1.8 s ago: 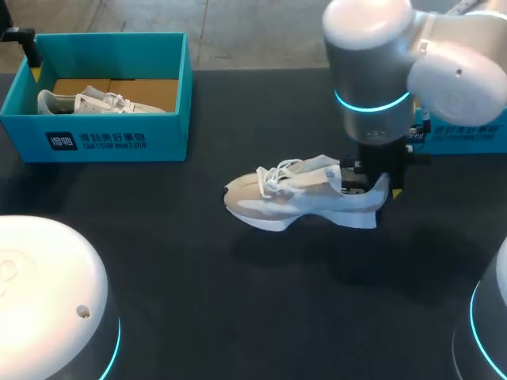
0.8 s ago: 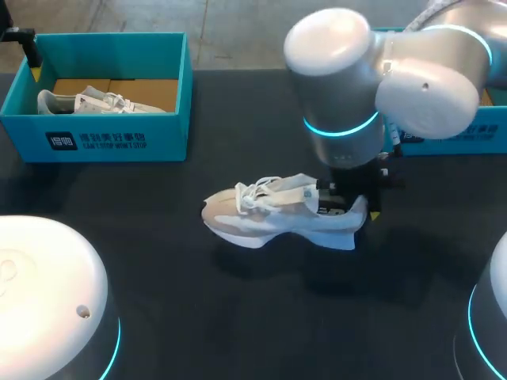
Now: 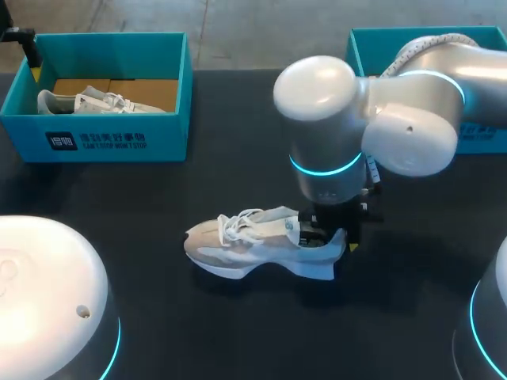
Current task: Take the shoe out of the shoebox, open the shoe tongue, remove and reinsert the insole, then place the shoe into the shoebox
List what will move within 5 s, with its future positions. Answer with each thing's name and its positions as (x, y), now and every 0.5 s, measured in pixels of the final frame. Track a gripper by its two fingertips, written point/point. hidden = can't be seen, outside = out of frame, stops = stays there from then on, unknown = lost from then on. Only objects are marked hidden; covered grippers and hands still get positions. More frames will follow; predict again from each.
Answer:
white and beige sneaker: (264, 244) (255, 253) (249, 259) stops
robot's right gripper: (343, 247)/(350, 247) (333, 254)/(339, 254) (325, 257)/(331, 257) (325, 259)/(331, 259) (327, 260)/(333, 260) (321, 262)/(330, 261) (311, 262)/(331, 261) (296, 254)/(341, 253) (297, 240)/(344, 241) (313, 235)/(360, 228) (319, 229)/(363, 221)

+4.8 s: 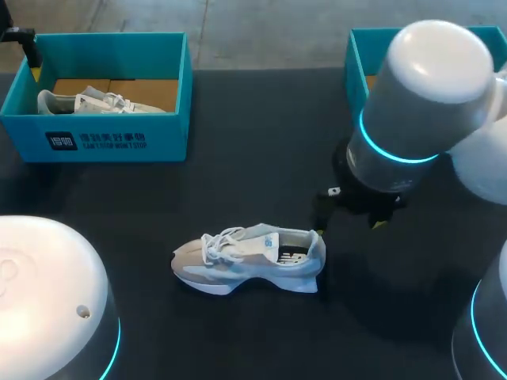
robot's right gripper: (321, 231)/(367, 225) (325, 228)/(364, 213) (350, 230)/(375, 205) (366, 233)/(375, 213) (357, 244)/(366, 215) (373, 259)/(375, 224) (371, 263)/(374, 227) (376, 275)/(378, 237) (379, 274)/(381, 237) (374, 275)/(377, 239) (356, 278)/(360, 241)

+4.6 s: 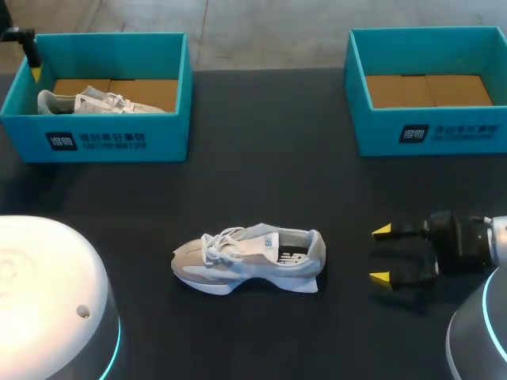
robot's right gripper: (371, 276)/(374, 239) (351, 277)/(356, 241) (333, 277)/(339, 242) (317, 278)/(323, 244) (310, 277)/(316, 243) (306, 279)/(312, 245) (297, 280)/(302, 245) (291, 281)/(295, 245) (292, 282)/(295, 246) (293, 278)/(294, 247) (294, 275)/(296, 245)

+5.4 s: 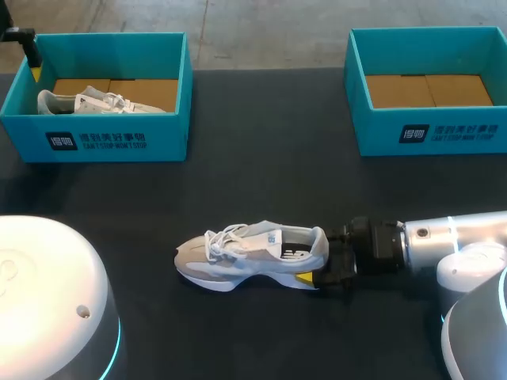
robot's left gripper: (34, 78)/outside (35, 78)/outside (71, 79)/(26, 92) (94, 88)/(58, 110) (93, 92)/(73, 117) (93, 117)/(95, 144) (87, 126)/(111, 146) (105, 166)/(146, 174) (141, 196)/(186, 198) (179, 207)/(226, 208) (182, 209)/(229, 209)

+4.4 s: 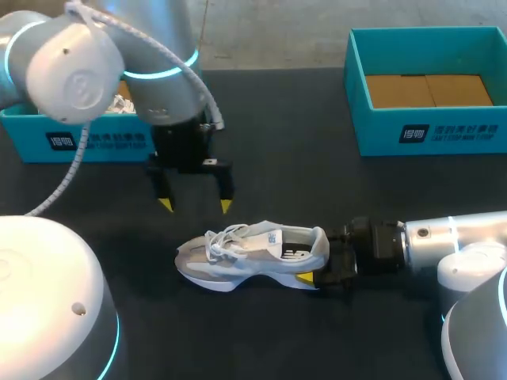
robot's left gripper: (176, 206)/(222, 207) (180, 207)/(226, 207) (206, 216)/(253, 217) (234, 225)/(280, 228) (242, 233)/(287, 238) (241, 234)/(284, 242) (238, 236)/(277, 245) (236, 236)/(266, 243) (236, 236)/(256, 239) (235, 234)/(244, 235) (223, 231)/(225, 231)

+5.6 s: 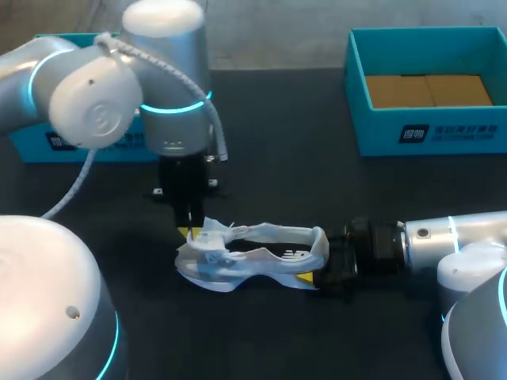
robot's left gripper: (191, 235)/(193, 235) (186, 245)/(188, 244) (178, 242)/(193, 241) (168, 216)/(186, 217) (195, 210)/(195, 210) (216, 213)/(216, 213) (226, 205)/(226, 205) (251, 213)/(251, 214) (281, 226)/(281, 226) (281, 239)/(281, 239) (268, 250)/(267, 250)

